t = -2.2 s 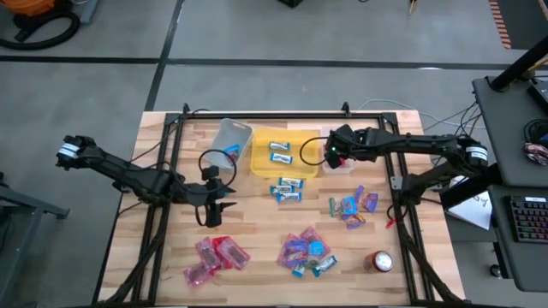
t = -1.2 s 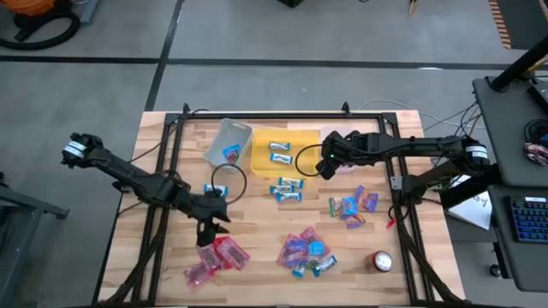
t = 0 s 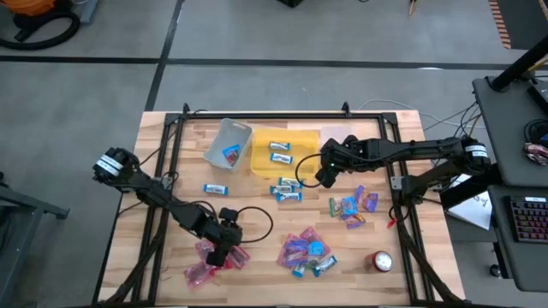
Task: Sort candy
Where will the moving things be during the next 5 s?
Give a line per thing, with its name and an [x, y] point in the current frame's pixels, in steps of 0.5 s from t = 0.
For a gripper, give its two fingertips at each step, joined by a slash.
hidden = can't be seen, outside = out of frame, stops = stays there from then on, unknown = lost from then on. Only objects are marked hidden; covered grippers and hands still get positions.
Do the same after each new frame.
pink candy packet: [233, 253] [235, 252] [241, 230] [254, 193] [265, 189] [271, 184] [298, 164] [335, 143] [335, 145] stops
robot's left gripper: [236, 239]/[233, 250] [234, 243]/[234, 244] [239, 222]/[239, 222] [253, 188]/[253, 188] [261, 187]/[261, 187] [262, 187]/[262, 187] [259, 181]/[261, 186] [250, 173]/[251, 178] [245, 173]/[246, 178] [243, 186]/[244, 191] [243, 186]/[244, 191]
robot's right gripper: [324, 164]/[329, 158] [324, 164]/[329, 158] [310, 175]/[313, 167] [280, 197]/[282, 185] [269, 189]/[272, 179] [270, 187]/[271, 187] [305, 158]/[305, 158] [342, 144]/[342, 144] [334, 143]/[334, 143] [333, 145]/[336, 143] [335, 140]/[342, 136]

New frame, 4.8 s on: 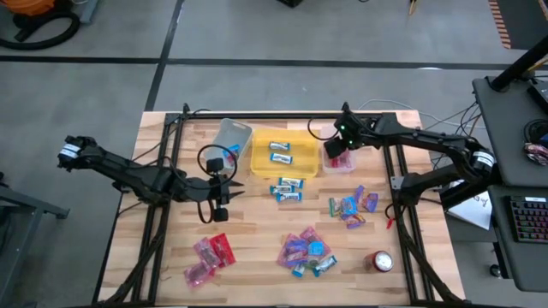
blue and green candy packet: [343, 206] [343, 206] [343, 206] [343, 206] hidden hidden hidden [287, 183] [285, 185] stops
robot's left gripper: [243, 186]/[244, 191] [243, 186]/[244, 191] [245, 185]/[246, 190] [248, 184]/[248, 189] [250, 186]/[251, 191] [253, 189]/[254, 194] [262, 190]/[263, 195] [276, 187]/[278, 197] [279, 181]/[281, 191] [281, 184]/[281, 185] [281, 184]/[281, 184]
robot's right gripper: [334, 144]/[341, 140] [327, 150]/[332, 146] [328, 195]/[333, 189] [338, 210]/[344, 202] [335, 210]/[340, 203] [333, 207]/[333, 206] [316, 193]/[316, 193] [290, 186]/[290, 186] [285, 185]/[285, 185] stops

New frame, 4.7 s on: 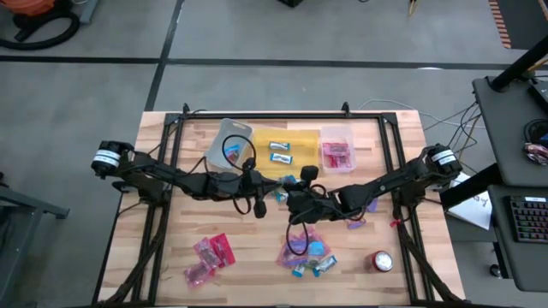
blue and green candy packet: [283, 186] [279, 187] [262, 192] [249, 195] [250, 195] [246, 183] [238, 162] [232, 144] [232, 133] [236, 135] [236, 139]
robot's left gripper: [281, 184]/[281, 184] [277, 183]/[277, 183] [252, 186]/[252, 186] [246, 195]/[244, 202] [247, 194]/[245, 205] [247, 198]/[247, 198] [244, 187]/[244, 187] [223, 136]/[223, 136] [233, 136]/[233, 136] [236, 138]/[237, 139] [236, 138]/[239, 142]

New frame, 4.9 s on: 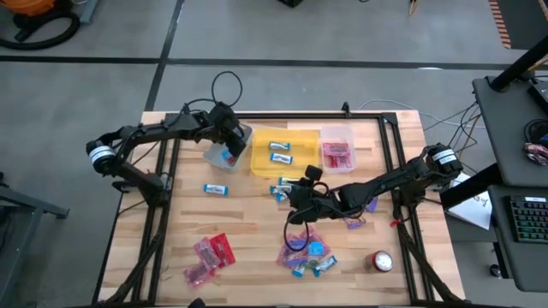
pink candy packet: [315, 242] [315, 242] [315, 242] [315, 242] [315, 241] [315, 240] [314, 235] [313, 229] stops
robot's left gripper: [235, 137]/[238, 140] [251, 166]/[252, 172] [253, 190]/[253, 197] [256, 197]/[257, 203] [257, 197]/[258, 204] [259, 197]/[259, 204] [259, 194]/[259, 200] [259, 192]/[259, 198] [258, 190]/[259, 197] [257, 184]/[259, 190] [256, 181]/[257, 188]
robot's right gripper: [284, 190]/[287, 183] [291, 232]/[291, 224] [305, 245]/[304, 237] [316, 237]/[316, 229] [309, 236]/[309, 230] [311, 232]/[311, 229] [309, 233]/[309, 231] [310, 234]/[310, 233] [311, 220]/[311, 218] [312, 215]/[319, 208] [307, 225]/[316, 218]

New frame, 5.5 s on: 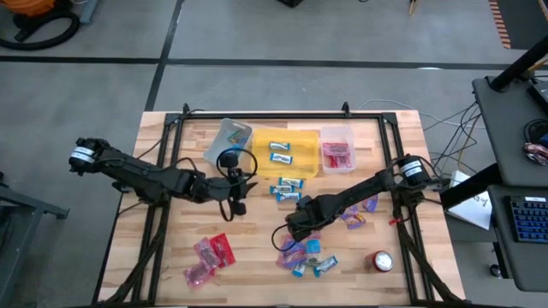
pink candy packet: [312, 227] [312, 227] [315, 214] [338, 147] stops
blue and white candy bar: hidden hidden hidden hidden hidden [216, 189] [216, 189] hidden hidden hidden [268, 165]
robot's left gripper: [256, 175]/[257, 181] [256, 174]/[257, 180] [256, 174]/[258, 180] [253, 184]/[254, 190] [227, 205]/[227, 211] [216, 200]/[216, 207] [216, 192]/[216, 202] [217, 184]/[217, 193] [218, 192]/[218, 192] [229, 199]/[229, 199] [271, 164]/[271, 164]
robot's right gripper: [306, 229]/[315, 223] [308, 225]/[311, 223] [309, 216]/[311, 214] [336, 152]/[338, 150] [340, 137]/[342, 136] [337, 143]/[344, 138] [335, 138]/[344, 132] [331, 143]/[339, 135] [328, 148]/[336, 140] [326, 152]/[334, 144] [323, 161]/[330, 152]

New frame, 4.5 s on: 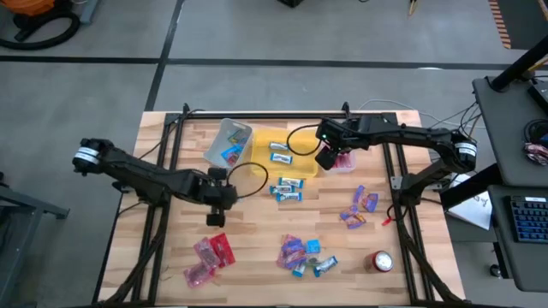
blue and white candy bar: hidden [268, 165] hidden hidden [281, 168] stops
purple candy packet: [353, 219] [353, 219] [353, 219] [353, 219] [353, 219] [353, 219] [353, 219] [353, 219] [347, 218] [318, 208] [297, 212]
robot's left gripper: [229, 199]/[229, 199] [271, 164]/[271, 164] [276, 152]/[276, 152] [274, 152]/[274, 156] [274, 150]/[274, 156] [272, 153]/[272, 160] [256, 159]/[258, 165] [256, 158]/[257, 165] [258, 159]/[260, 165] [271, 178]/[270, 185] [282, 198]/[278, 207]
robot's right gripper: [326, 152]/[334, 144] [323, 161]/[330, 152] [323, 179]/[329, 170] [324, 195]/[331, 186] [323, 200]/[331, 192] [333, 215]/[341, 207] [345, 221]/[354, 214] [342, 224]/[349, 216] [341, 219]/[342, 218] [319, 209]/[319, 208] [295, 216]/[295, 215]

